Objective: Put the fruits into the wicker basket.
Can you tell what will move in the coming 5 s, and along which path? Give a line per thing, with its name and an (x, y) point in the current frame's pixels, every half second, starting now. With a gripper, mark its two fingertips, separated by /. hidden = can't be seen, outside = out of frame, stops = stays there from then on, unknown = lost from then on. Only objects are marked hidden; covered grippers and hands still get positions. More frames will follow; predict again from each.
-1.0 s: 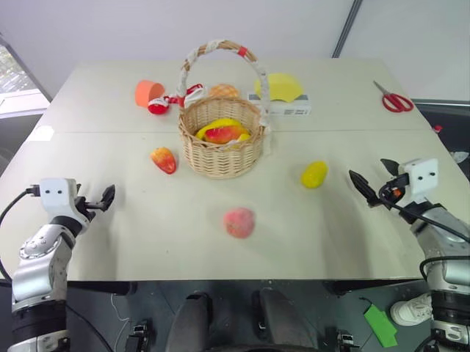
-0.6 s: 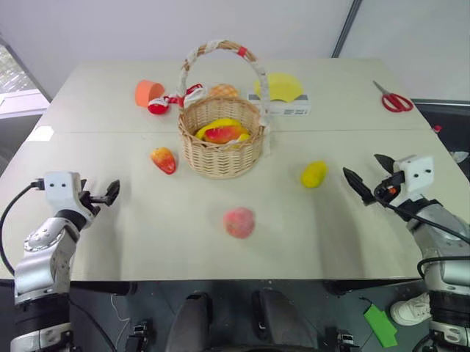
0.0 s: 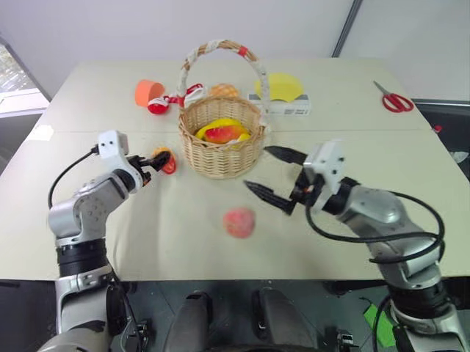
red-orange strawberry-shaped fruit: (164, 160) (164, 160) (144, 140) (221, 117) hidden hidden hidden hidden hidden hidden hidden
pink peach: (239, 222) (239, 222) (239, 222) (239, 222) (235, 223) (239, 213) (234, 139) (240, 119) stops
yellow lemon: (314, 174) (314, 174) (314, 174) (309, 172) (309, 172) (309, 172) (309, 172) (309, 172) (307, 172) (306, 171) (251, 140)
yellow banana: (220, 126) (220, 126) (220, 126) (214, 126) (214, 126) (214, 126) (214, 126) (214, 126) (211, 125) stops
red-yellow mango: (223, 135) (223, 135) (223, 135) (218, 135) (218, 135) (218, 135) (218, 135) (218, 135) (215, 134) stops
left gripper: (170, 153)/(143, 158) (177, 155)/(154, 154) (155, 135)/(134, 136) (234, 116)/(209, 99) (211, 147)/(189, 121) (204, 185)/(187, 156) (193, 201)/(178, 171) (201, 197)/(184, 167) (227, 198)/(212, 167) (232, 202)/(218, 170) (210, 195)/(195, 167)
right gripper: (243, 181)/(263, 148) (229, 192)/(248, 158) (228, 188)/(250, 153) (246, 173)/(269, 147) (234, 226)/(247, 194) (231, 217)/(244, 194) (222, 141)/(239, 126) (215, 114)/(240, 93) (288, 146)/(315, 144) (300, 161)/(318, 164) (242, 139)/(257, 128)

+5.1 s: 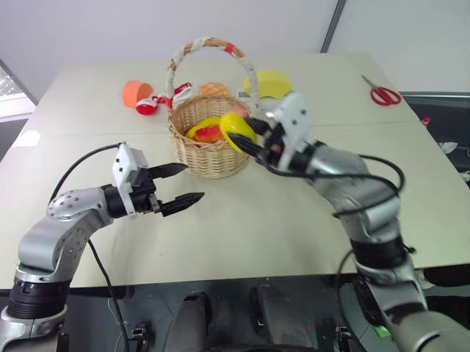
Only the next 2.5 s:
pink peach: (239, 121) (239, 121) (248, 121) (295, 123) (342, 124) (379, 132)
yellow lemon: (238, 133) (218, 123) (220, 130) (266, 125) (311, 121) (351, 127)
wicker basket: (214, 125) (214, 125) (226, 124) (282, 121) (338, 117) (358, 122)
yellow banana: (210, 125) (210, 125) (221, 124) (273, 121) (325, 118) (343, 123)
red-yellow mango: (214, 133) (214, 133) (224, 133) (275, 131) (325, 128) (344, 131)
left gripper: (205, 193)/(189, 166) (207, 183)/(188, 158) (210, 174)/(189, 150) (215, 173)/(195, 149) (221, 172)/(201, 148) (219, 172)/(199, 149)
right gripper: (228, 133)/(243, 119) (227, 121)/(250, 106) (251, 126)/(278, 109) (309, 130)/(329, 113) (366, 135)/(379, 117) (398, 135)/(429, 137)

